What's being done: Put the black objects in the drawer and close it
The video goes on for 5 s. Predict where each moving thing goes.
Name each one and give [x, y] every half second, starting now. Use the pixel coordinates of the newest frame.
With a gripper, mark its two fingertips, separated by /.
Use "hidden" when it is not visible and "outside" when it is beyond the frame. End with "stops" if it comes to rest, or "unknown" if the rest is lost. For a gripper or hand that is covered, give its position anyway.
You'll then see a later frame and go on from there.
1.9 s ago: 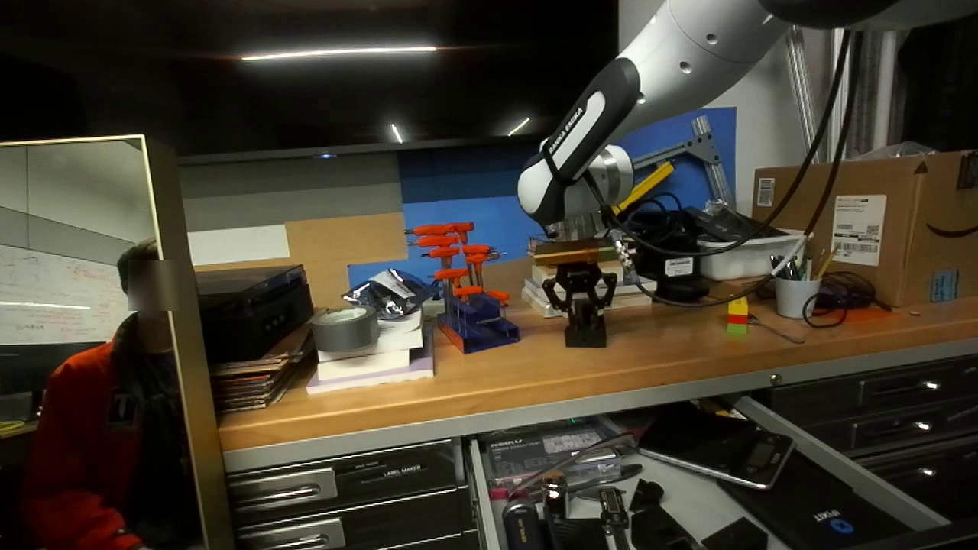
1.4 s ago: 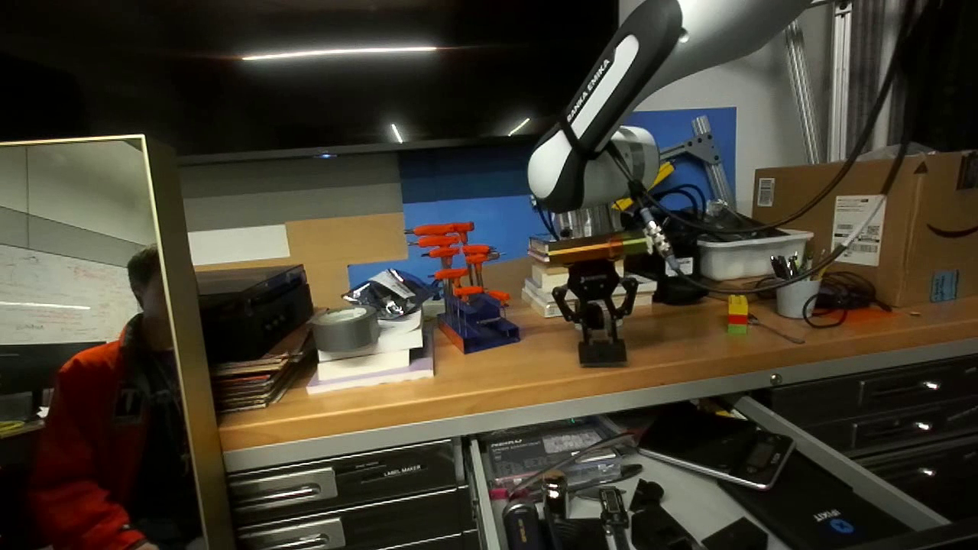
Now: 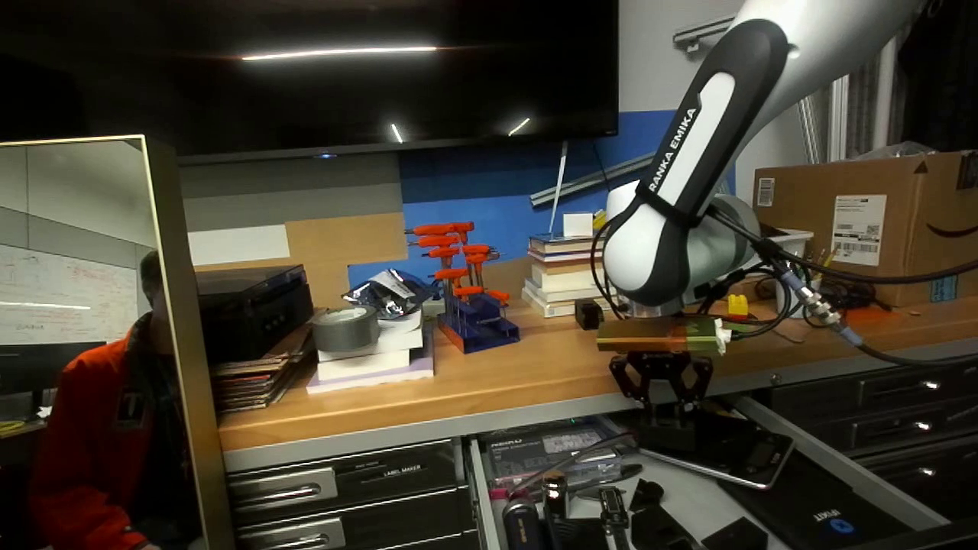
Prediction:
black rectangular block: [665, 438] [673, 454] [666, 454] [665, 475] stops
gripper: [681, 421]/[651, 419] [690, 440]/[661, 437] [680, 440]/[651, 435] [677, 464]/[648, 458] [682, 468]/[650, 460] [694, 448]/[635, 435] [670, 370]/[613, 368] [650, 308]/[598, 311] [636, 293]/[590, 297] [618, 307]/[576, 309] [603, 309]/[563, 311]

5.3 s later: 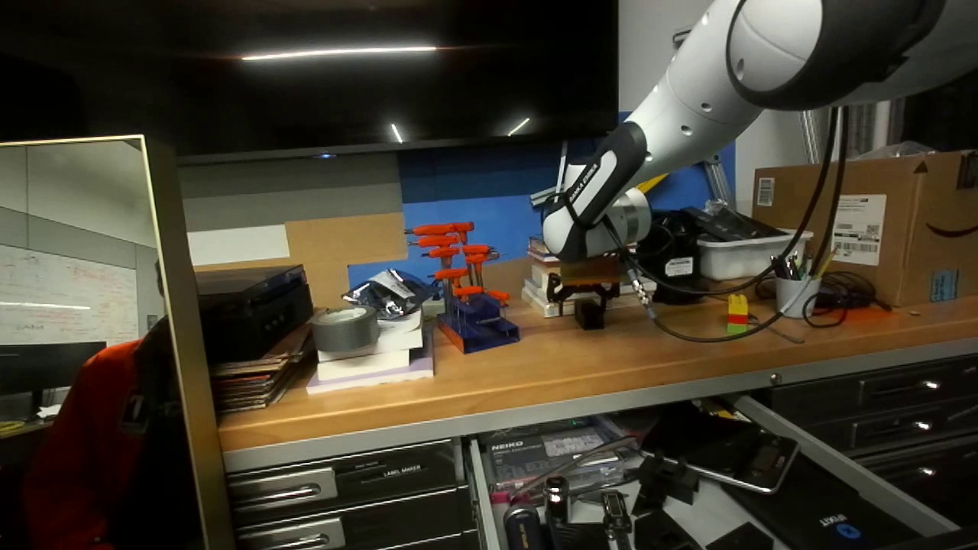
small black box: [588, 315] [586, 315] [586, 319] [605, 331] [635, 349] [665, 367] [698, 405] [714, 449] [718, 487] [711, 497] [702, 497]
gripper: [602, 311]/[564, 314] [596, 316]/[573, 318] [598, 317]/[578, 320] [598, 323]/[576, 326] [626, 333]/[600, 337] [679, 363]/[647, 367] [717, 404]/[681, 406] [736, 451]/[698, 451] [739, 486]/[701, 484] [732, 503]/[694, 499] [718, 496]/[682, 490]

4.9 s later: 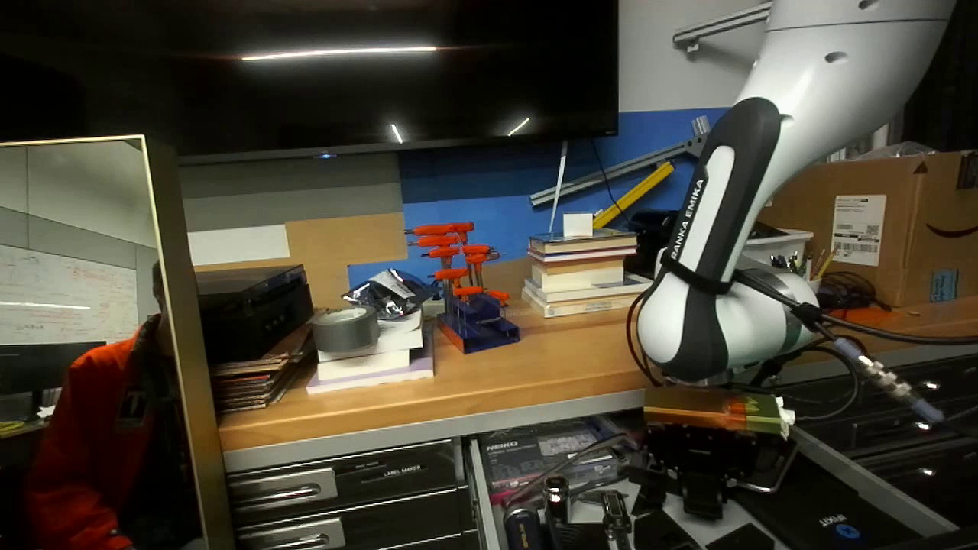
black metal tool drawer: [691, 498] [688, 494] [688, 495] [689, 497] [689, 497] [689, 496] [687, 493] [675, 482] [658, 469] [642, 457] [638, 453]
gripper: [720, 497]/[684, 492] [717, 494]/[675, 486] [731, 492]/[664, 481] [736, 470]/[668, 459] [777, 503]/[700, 487] outside/[732, 543] outside outside/[680, 528] [687, 531]/[631, 484] [648, 511]/[598, 469] [675, 492]/[620, 458]

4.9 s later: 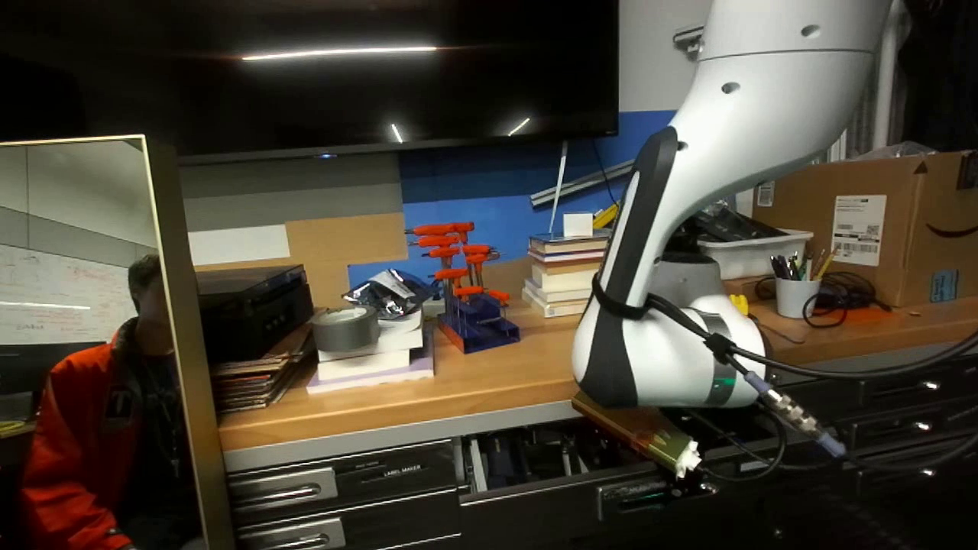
black metal tool drawer: [639, 454] [636, 449] [634, 448] [634, 448] [634, 448] [634, 448] [624, 441] [615, 437] stops
gripper: [665, 498]/[611, 462] [680, 460]/[625, 432] [698, 423]/[641, 403] [763, 422]/[700, 415] [826, 473]/[756, 480] [796, 548]/[725, 548] outside/[657, 534] [651, 538]/[607, 501] [619, 537]/[580, 496] [674, 518]/[627, 486] [785, 468]/[714, 457]

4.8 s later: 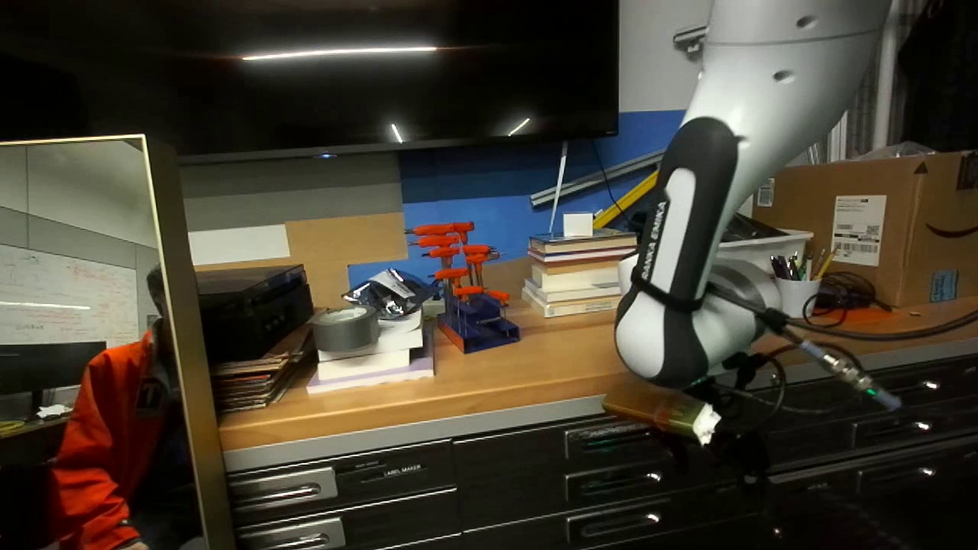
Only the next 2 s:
gripper: [746, 492]/[686, 471] [816, 425]/[736, 428] [838, 338]/[755, 359] [876, 247]/[800, 277] [891, 240]/[841, 263]

